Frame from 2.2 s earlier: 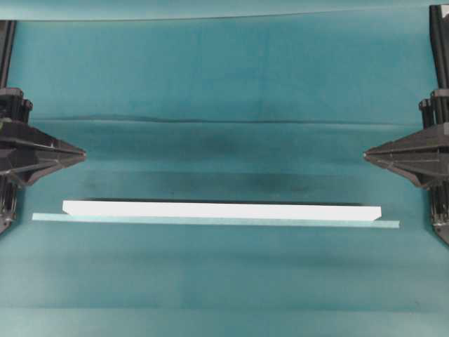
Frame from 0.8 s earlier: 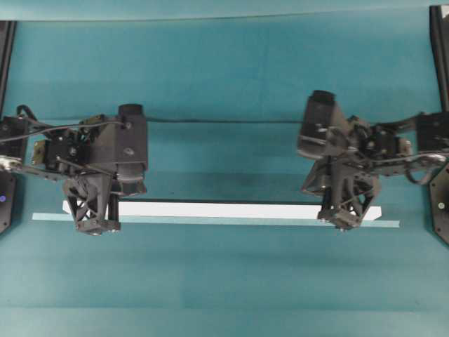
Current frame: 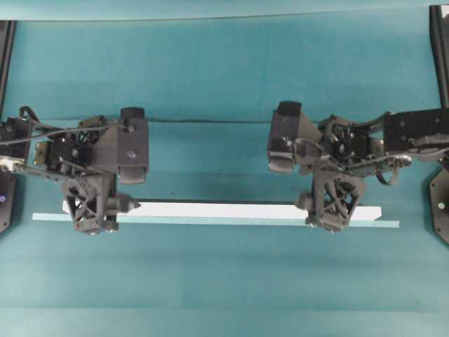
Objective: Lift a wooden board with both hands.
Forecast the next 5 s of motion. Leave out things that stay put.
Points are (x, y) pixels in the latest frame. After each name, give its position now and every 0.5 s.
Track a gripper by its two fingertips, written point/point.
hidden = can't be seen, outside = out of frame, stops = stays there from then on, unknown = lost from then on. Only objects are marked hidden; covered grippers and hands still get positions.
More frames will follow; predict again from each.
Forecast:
long white wooden board: (222, 211) (222, 211) (222, 211) (222, 211) (222, 211) (222, 211) (222, 210) (222, 206) (222, 196) (221, 184) (220, 173)
robot's left gripper: (143, 171)/(144, 206) (140, 177)/(139, 226) (147, 185)/(148, 231) (151, 183)/(153, 227) (149, 184)/(151, 227) (150, 198)/(151, 216) (150, 203)/(151, 211) (153, 201)/(154, 209) (147, 192)/(147, 201) (138, 176)/(139, 185) (130, 164)/(131, 175)
robot's right gripper: (295, 211)/(302, 169) (304, 229)/(309, 182) (298, 235)/(302, 190) (293, 236)/(296, 192) (290, 237)/(293, 193) (292, 222)/(293, 204) (293, 219)/(294, 207) (292, 218)/(293, 206) (295, 205)/(296, 193) (301, 194)/(303, 181) (305, 184)/(306, 170)

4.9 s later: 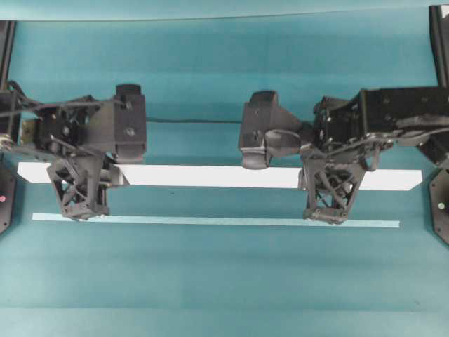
long white wooden board: (220, 176) (221, 164) (222, 151) (222, 140) (222, 135) (222, 133) (219, 144) (216, 160) (214, 173) (217, 182) (219, 193)
robot's left gripper: (133, 168)/(133, 178) (125, 155)/(126, 165) (113, 138)/(114, 149) (108, 127)/(109, 139) (102, 121)/(103, 133) (101, 120)/(102, 132) (102, 125)/(103, 137) (119, 152)/(119, 162) (120, 167)/(121, 176) (129, 177)/(130, 186) (138, 191)/(138, 199)
robot's right gripper: (304, 187)/(305, 173) (311, 175)/(313, 160) (318, 159)/(320, 142) (321, 150)/(323, 134) (321, 145)/(323, 128) (320, 144)/(322, 127) (321, 150)/(323, 133) (312, 170)/(314, 156) (305, 182)/(307, 169) (298, 190)/(300, 178) (300, 201)/(301, 189)

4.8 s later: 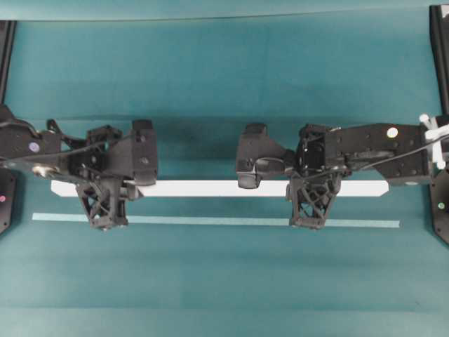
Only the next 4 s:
long white wooden board: (220, 188) (219, 200) (220, 208) stops
robot's left gripper: (136, 185)/(136, 193) (138, 197)/(139, 205) (140, 204)/(140, 212) (142, 205)/(142, 213) (147, 204)/(147, 213) (146, 198)/(147, 219) (148, 187)/(149, 230) (149, 172)/(148, 220) (133, 151)/(129, 205)
robot's right gripper: (299, 194)/(301, 182) (297, 208)/(298, 196) (297, 216)/(298, 204) (295, 217)/(296, 206) (297, 217)/(298, 206) (295, 218)/(296, 206) (293, 232)/(298, 189) (288, 219)/(293, 171) (277, 202)/(281, 148)

